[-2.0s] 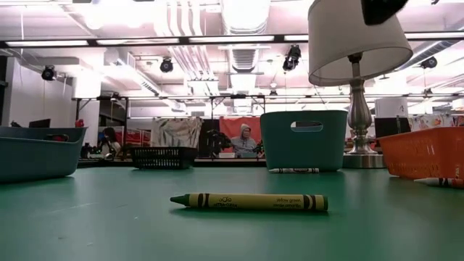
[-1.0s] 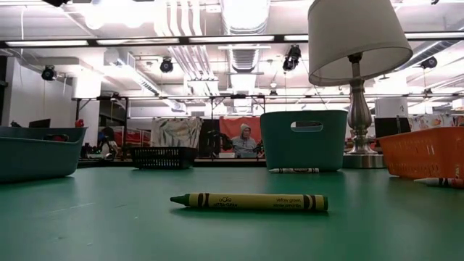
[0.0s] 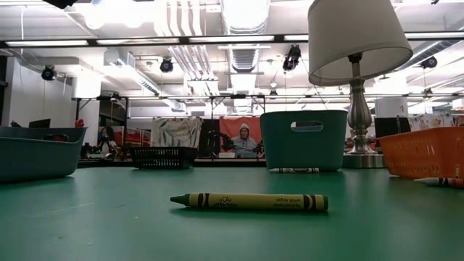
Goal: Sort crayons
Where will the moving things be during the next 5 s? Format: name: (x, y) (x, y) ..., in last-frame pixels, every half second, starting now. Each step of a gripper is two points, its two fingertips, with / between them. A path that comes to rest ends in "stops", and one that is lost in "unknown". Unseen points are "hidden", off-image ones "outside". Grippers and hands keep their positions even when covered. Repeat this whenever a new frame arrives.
gray crayon: hidden (386, 73) (419, 99) hidden hidden hidden hidden hidden hidden hidden hidden
robot's left gripper: outside outside outside outside (222, 31)/(216, 7) (214, 94)/(199, 81) (221, 44)/(214, 36) outside outside outside outside
robot's right gripper: outside outside (413, 99)/(414, 99) (417, 110)/(419, 109) (403, 83)/(406, 86) (398, 31)/(398, 43) (436, 119)/(440, 118) (431, 129)/(434, 127) (429, 147)/(433, 145) (418, 159)/(422, 157) (418, 167)/(421, 166)

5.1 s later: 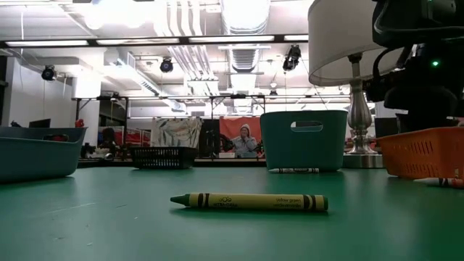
gray crayon: hidden hidden (378, 88) (300, 80) (202, 70) (180, 100) hidden hidden hidden hidden hidden
robot's left gripper: outside outside outside outside outside outside outside outside outside (189, 35)/(179, 18) (229, 111)/(209, 105)
robot's right gripper: (417, 165)/(419, 164) (412, 152)/(412, 152) (374, 109)/(374, 109) (245, 39)/(245, 39) (202, 60)/(202, 60) (180, 89)/(180, 89) (173, 101)/(179, 102) (178, 51)/(184, 52) (264, 28)/(265, 31) (378, 24)/(376, 30) outside

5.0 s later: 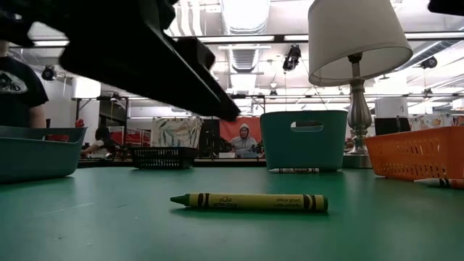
yellow-green crayon: (249, 202) hidden hidden hidden hidden hidden hidden hidden (377, 71) hidden hidden
robot's left gripper: (229, 111)/(209, 105) (242, 200)/(239, 218) (231, 193)/(231, 194) outside outside outside outside outside outside outside outside
robot's right gripper: outside outside outside outside outside outside outside outside (356, 59)/(356, 59) (405, 93)/(410, 93) (401, 93)/(412, 93)

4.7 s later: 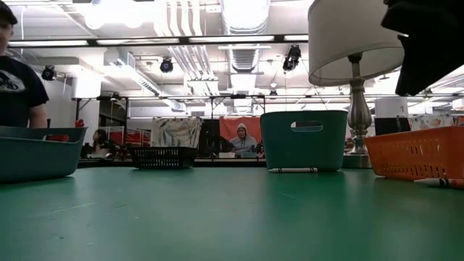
pale blue crayon: (294, 170) (294, 170) (294, 170) (294, 170) (294, 170) (294, 170) (294, 170) (294, 170) (297, 171) (294, 125) (271, 12)
robot's left gripper: outside outside outside (261, 69)/(268, 68) (266, 122)/(272, 124) (270, 155)/(277, 159) (272, 165)/(279, 167) (278, 169)/(283, 171) (283, 169)/(283, 169) (275, 129)/(275, 129) (251, 25)/(251, 25)
robot's right gripper: (402, 93)/(411, 93) (399, 92)/(409, 92) (335, 51)/(343, 55) (319, 20)/(324, 21) (314, 46)/(317, 45) (313, 55)/(316, 54) (312, 59)/(315, 58) (311, 60)/(314, 59) (310, 65)/(313, 64) (314, 58)/(316, 58) (297, 41)/(298, 43)

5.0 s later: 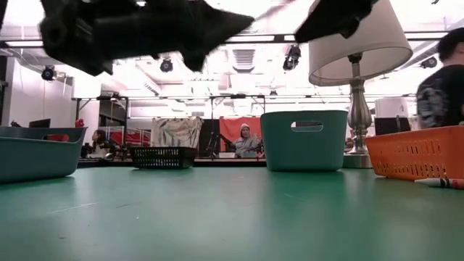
pale blue crayon: (271, 12) hidden hidden hidden hidden (302, 82) hidden hidden hidden hidden hidden
robot's left gripper: (251, 25)/(251, 25) outside outside outside outside outside outside stops
robot's right gripper: (297, 41)/(298, 43) outside outside outside outside (296, 85)/(298, 84) (276, 63)/(283, 68) outside outside outside outside

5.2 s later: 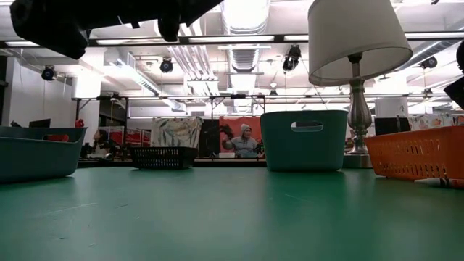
dark crayon: hidden hidden hidden (339, 31) (306, 66) (281, 92) hidden hidden hidden hidden hidden
robot's right gripper: outside outside outside outside (278, 93)/(278, 93) (290, 108)/(291, 108) (283, 102)/(290, 103) (287, 48)/(290, 57) (462, 49)/(460, 68) outside outside

